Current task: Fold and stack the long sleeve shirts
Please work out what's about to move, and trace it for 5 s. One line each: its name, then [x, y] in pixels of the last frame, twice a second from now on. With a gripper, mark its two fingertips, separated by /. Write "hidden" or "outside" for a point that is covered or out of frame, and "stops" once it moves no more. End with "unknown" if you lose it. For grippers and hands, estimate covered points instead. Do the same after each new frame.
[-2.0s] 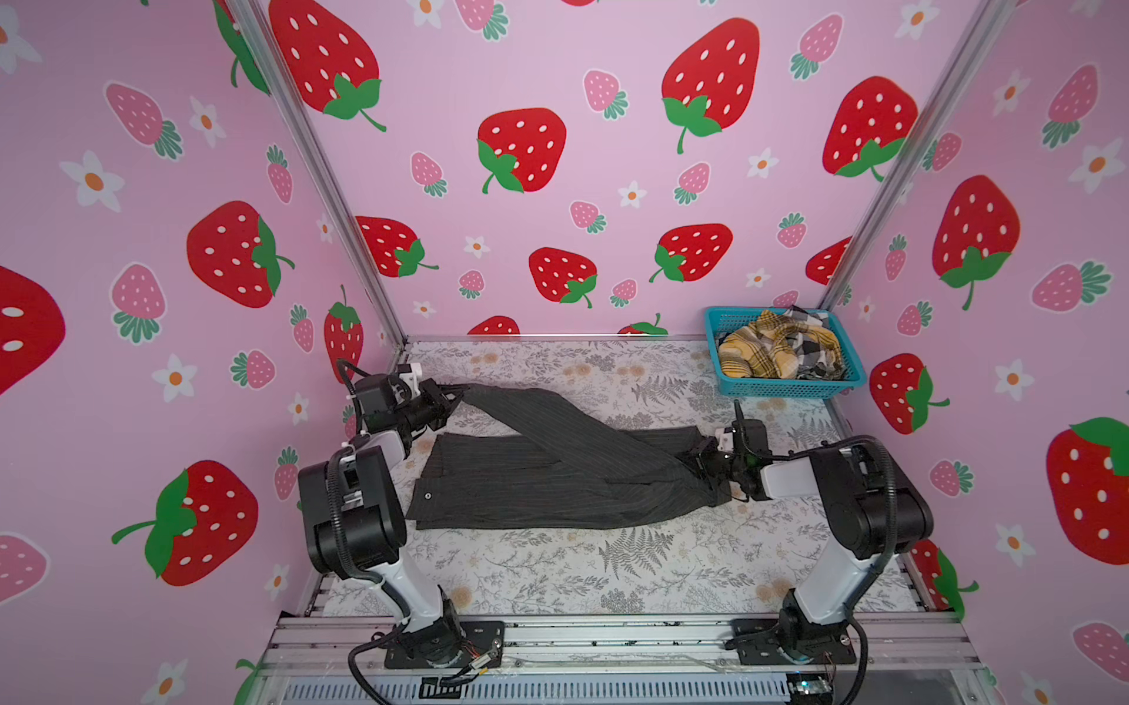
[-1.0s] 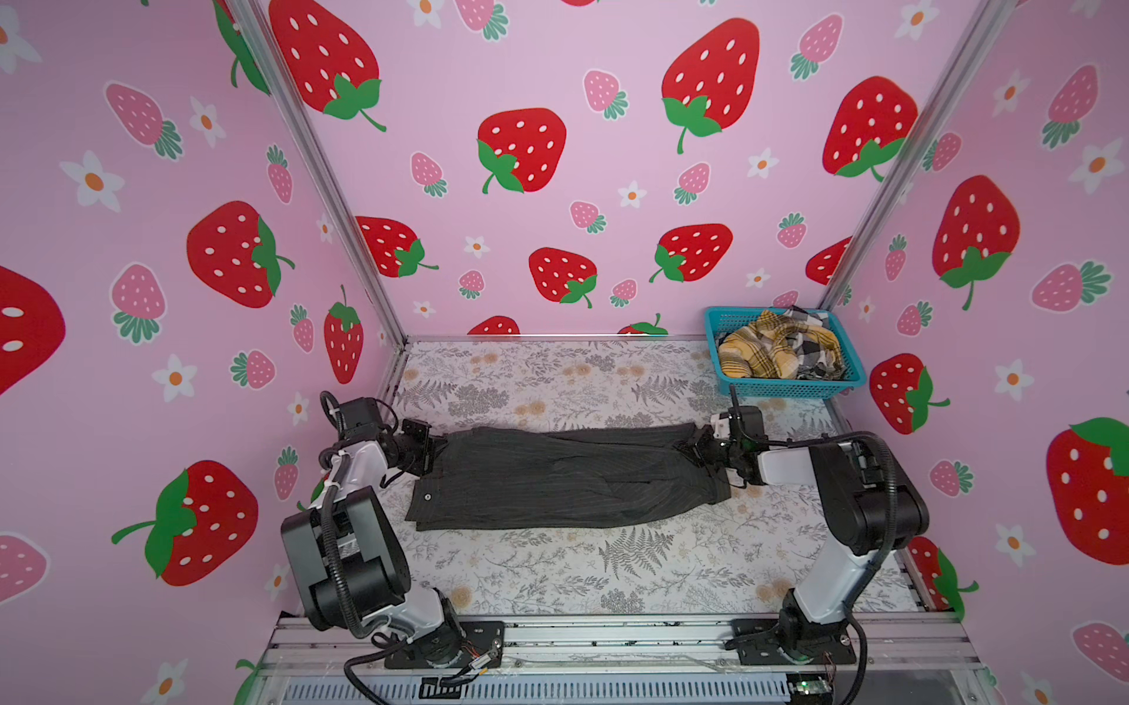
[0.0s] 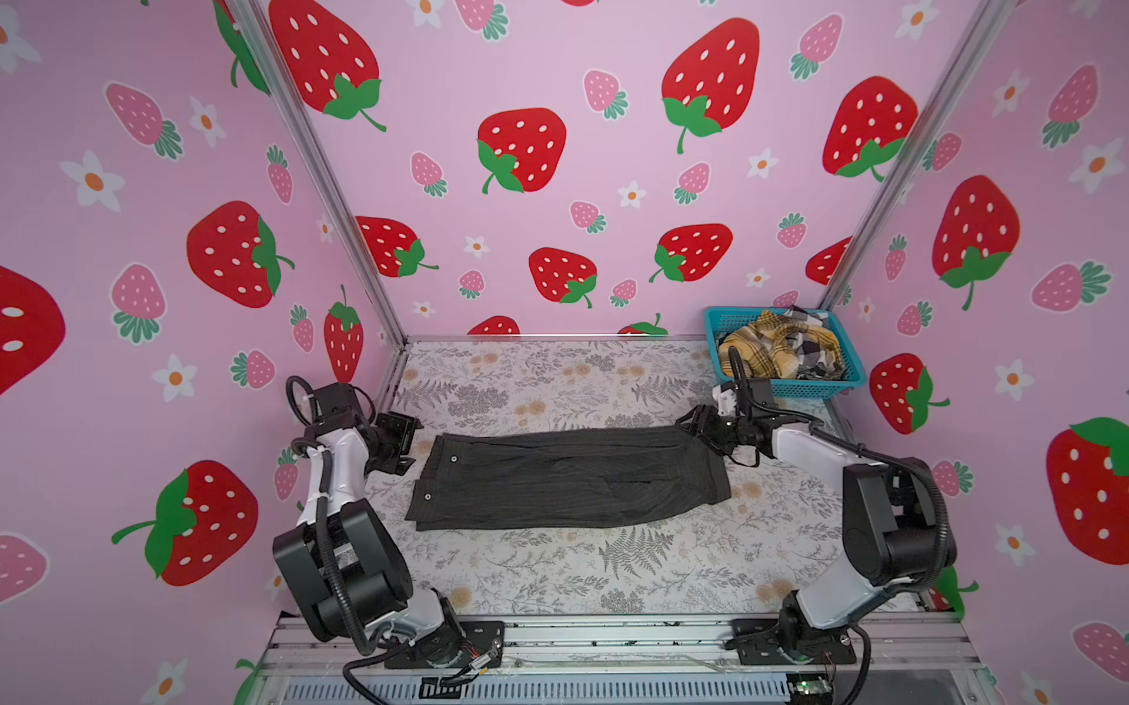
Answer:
dark gray pinstriped shirt: [563, 478] [563, 478] [563, 478] [563, 478] [562, 479] [561, 479] [561, 479] [567, 479] [563, 476] [560, 470] [574, 457]
robot's left gripper: [414, 458]/[422, 428] [462, 442]/[462, 442] [474, 450]/[474, 449] [465, 455]/[465, 455] [441, 454]/[454, 434] [446, 465]/[461, 443] [443, 479]/[452, 461] [427, 456]/[441, 435] [479, 450]/[480, 448] [479, 466]/[480, 466] [530, 464]/[543, 454]
robot's right gripper: [675, 425]/[691, 437] [637, 443]/[640, 443] [638, 453]/[644, 453] [628, 444]/[632, 444] [631, 436]/[636, 436] [611, 438]/[616, 438] [617, 469]/[621, 469] [633, 458]/[643, 458] [647, 494]/[662, 492] [642, 436]/[653, 438] [634, 422]/[649, 422]

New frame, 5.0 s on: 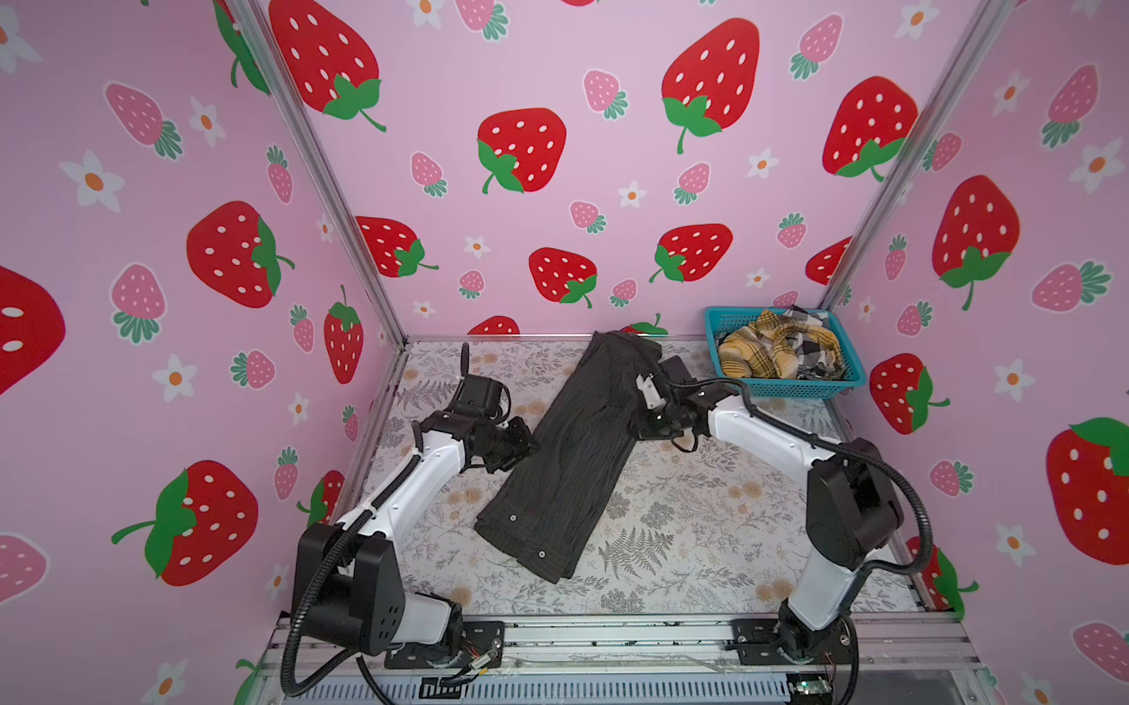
robot's left gripper: [529, 457]/[541, 449] [528, 491]/[532, 488] [524, 486]/[537, 477] [521, 501]/[531, 495] [507, 511]/[513, 506] [505, 519]/[510, 515] [505, 519]/[509, 516] [506, 520]/[509, 517] [506, 520]/[509, 517] [503, 511]/[515, 501] [525, 520]/[547, 516]
robot's right gripper: [628, 430]/[643, 429] [600, 469]/[613, 470] [577, 418]/[592, 421] [567, 434]/[579, 438] [565, 432]/[573, 435] [567, 434]/[570, 435] [569, 428]/[571, 429] [573, 418]/[574, 418] [595, 441]/[596, 441] [583, 425]/[598, 430] [605, 450]/[619, 454]

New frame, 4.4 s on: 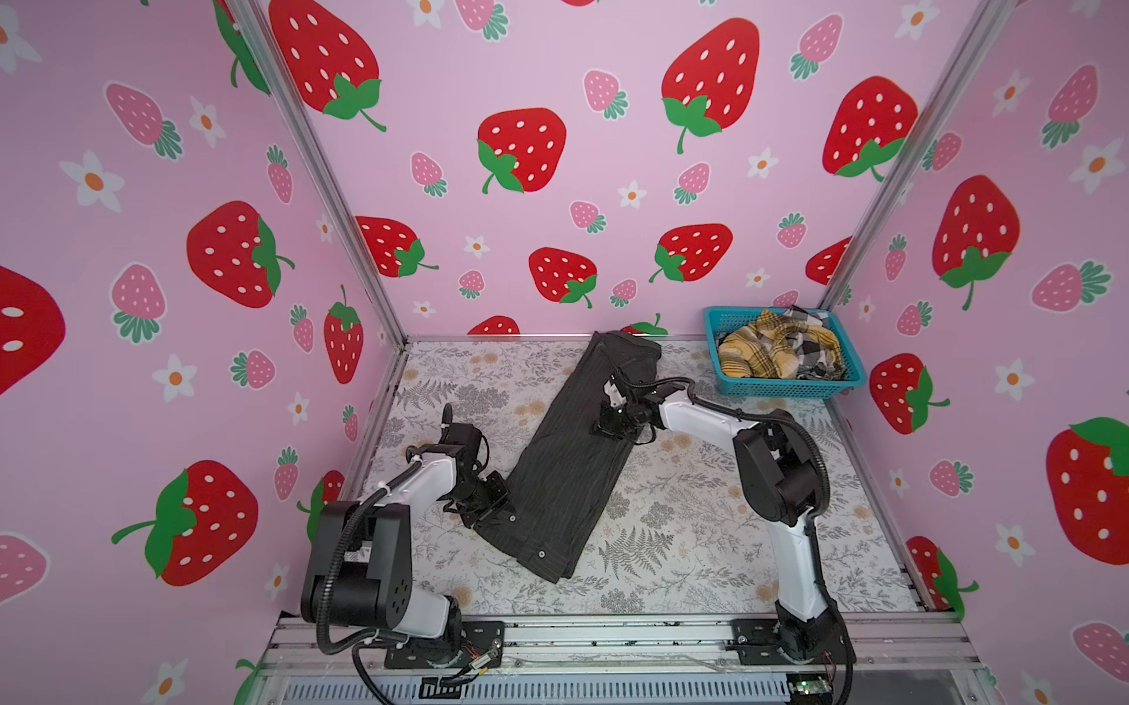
dark gray pinstriped shirt: [575, 456] [575, 456] [575, 456] [575, 456] [575, 456] [575, 456] [595, 458] [619, 460] stops
robot's left gripper: [504, 520]/[515, 511] [525, 514]/[545, 508] [525, 520]/[538, 520] [531, 513]/[532, 513] [521, 520]/[545, 527] [488, 497]/[507, 492] [554, 521]/[568, 517] [574, 508]/[588, 503] [588, 537]/[601, 533] [593, 535]/[594, 535] [571, 550]/[598, 543]
robot's right gripper: [590, 431]/[594, 432] [600, 440]/[617, 444] [607, 458]/[617, 461] [608, 457]/[616, 459] [606, 456]/[623, 460] [595, 460]/[608, 463] [632, 417]/[643, 421] [644, 472]/[663, 474] [643, 495]/[660, 497] [644, 498]/[660, 500] [644, 496]/[672, 499]

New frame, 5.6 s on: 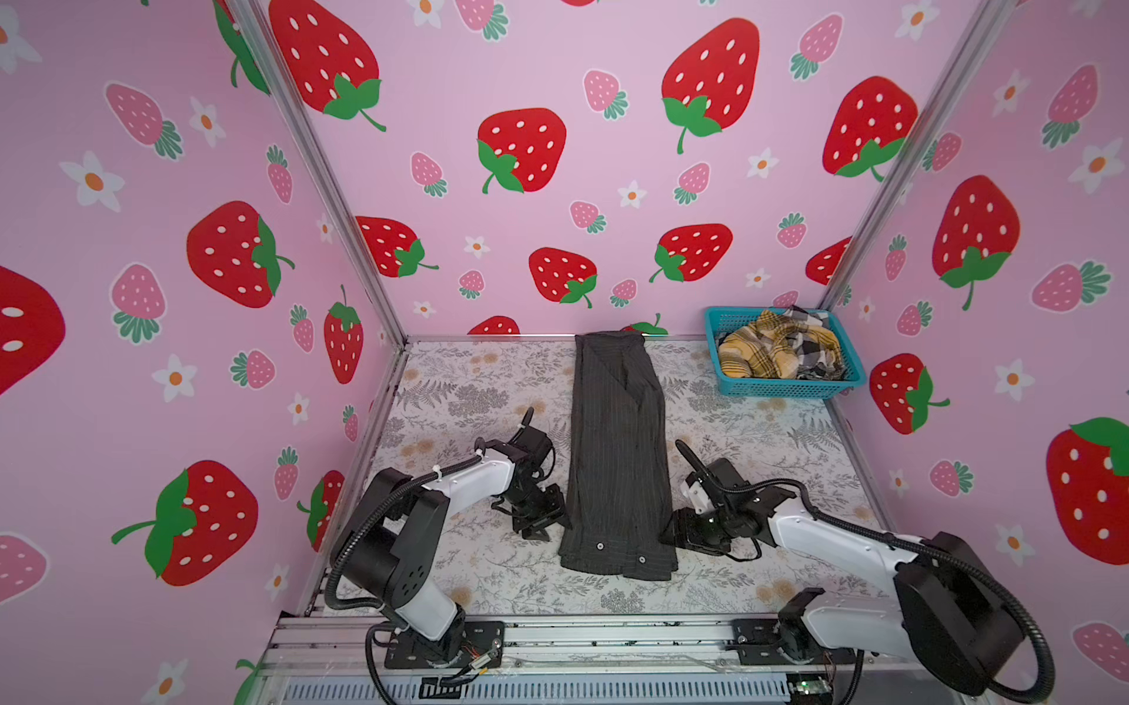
dark gray pinstriped shirt: [619, 462] [619, 462] [621, 462] [619, 479] [612, 428] [607, 402] [604, 401] [603, 417] [603, 473] [602, 493] [602, 495]
robot's left gripper: [550, 538]/[571, 528] [561, 549]/[577, 539] [576, 542]/[577, 542] [581, 564]/[581, 564] [580, 479]/[581, 478] [571, 408]/[583, 388] [577, 372]/[583, 366] [587, 417]/[592, 412] [573, 499]/[586, 490] [575, 470]/[582, 464] [564, 450]/[574, 442]
robot's right gripper: [661, 541]/[684, 546] [658, 552]/[672, 557] [667, 554]/[669, 554] [677, 564]/[679, 564] [658, 460]/[660, 461] [627, 373]/[646, 382] [624, 371]/[635, 373] [612, 417]/[621, 418] [619, 500]/[630, 500] [629, 470]/[638, 472] [640, 448]/[649, 449]

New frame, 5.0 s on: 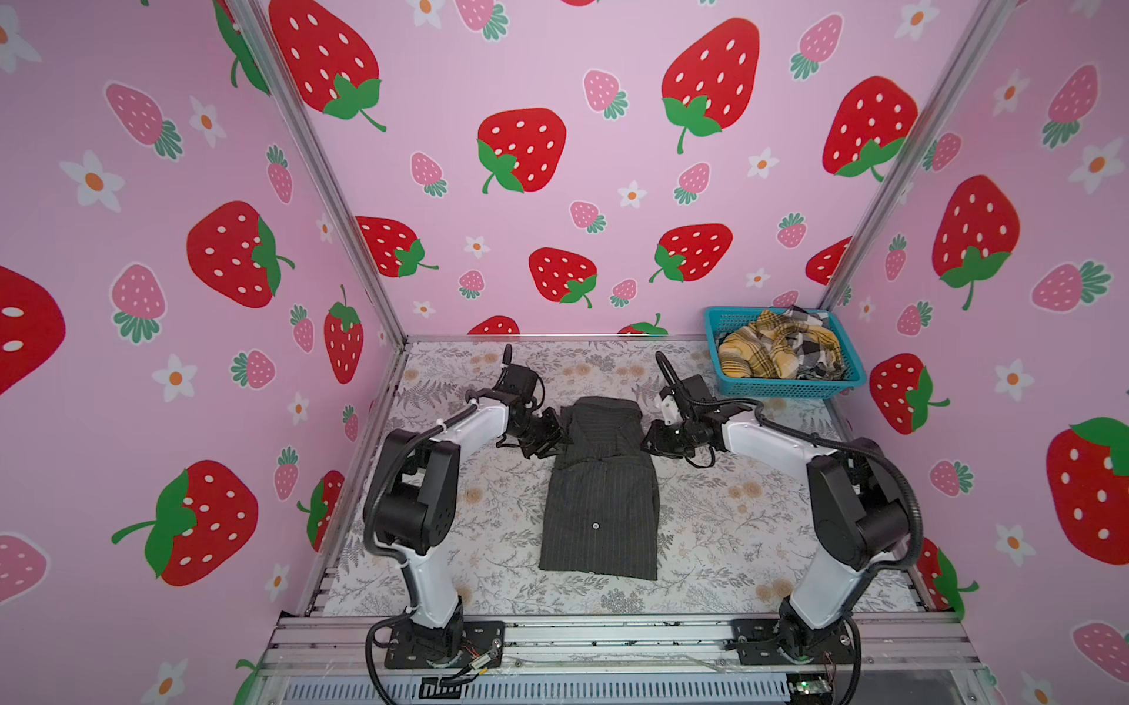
dark gray pinstriped shirt: [602, 495] [602, 495] [609, 480] [610, 476] [610, 476] [610, 476] [610, 476] [610, 476] [610, 474] [610, 472] [606, 481]
robot's left gripper: [564, 450]/[574, 442] [584, 472]/[584, 472] [585, 460]/[592, 455] [551, 447]/[570, 435] [551, 538]/[574, 513] [560, 559]/[579, 543] [568, 552]/[583, 537] [564, 551]/[578, 535] [573, 543]/[582, 534] [577, 538]/[578, 537] [571, 545]/[572, 544]
robot's right gripper: [640, 448]/[649, 449] [620, 482]/[629, 482] [626, 466]/[634, 466] [645, 462]/[674, 461] [660, 522]/[689, 525] [663, 529]/[685, 533] [661, 530]/[679, 534] [664, 534]/[674, 537] stops

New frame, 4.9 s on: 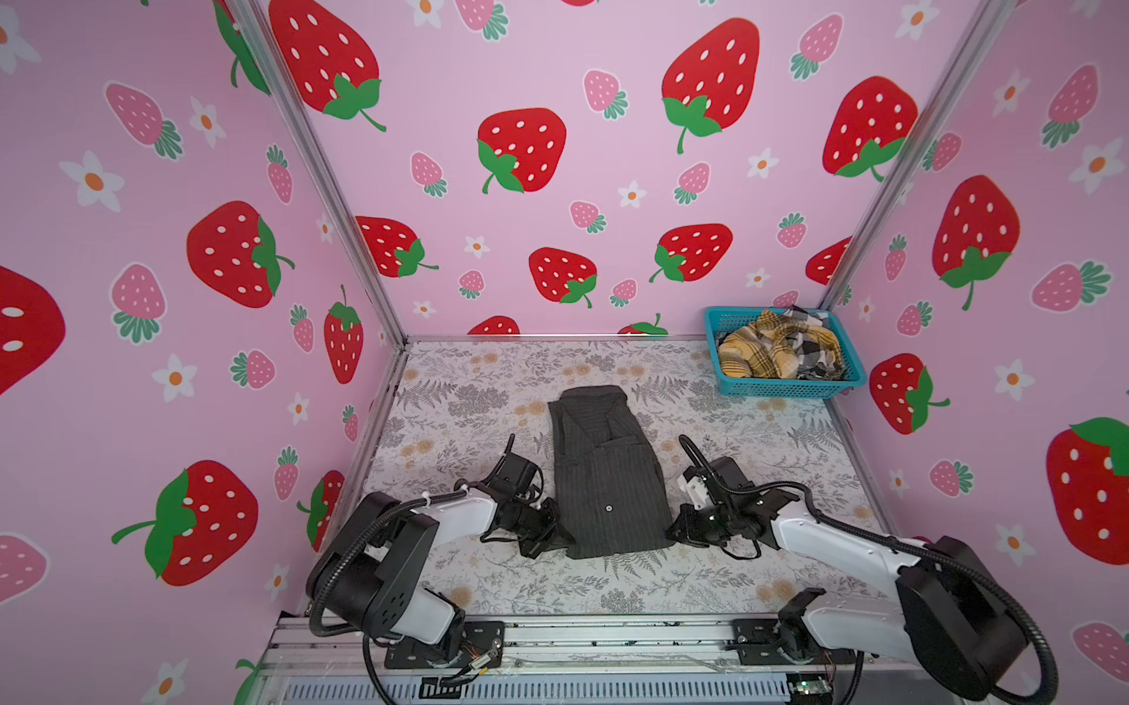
dark gray pinstriped shirt: [607, 478] [603, 493] [600, 474] [596, 454] [593, 434] [589, 415] [590, 398] [596, 406] [603, 482] [599, 452] [596, 434]
robot's left gripper: [573, 543]/[574, 542] [565, 558]/[566, 557] [564, 541]/[565, 540] [559, 465]/[559, 464] [560, 546]/[560, 545] [558, 494]/[558, 493] [569, 395]/[569, 394] [576, 452]/[576, 451] [570, 539]/[571, 538] [541, 415]/[558, 384] [534, 404]/[551, 380]
robot's right gripper: [668, 536]/[669, 536] [666, 541]/[667, 541] [659, 510]/[660, 510] [644, 457]/[645, 458] [657, 527]/[658, 527] [646, 462]/[647, 462] [630, 367]/[631, 367] [649, 422]/[650, 423] [669, 501]/[670, 501] [615, 372]/[636, 379] [625, 380]/[647, 382]

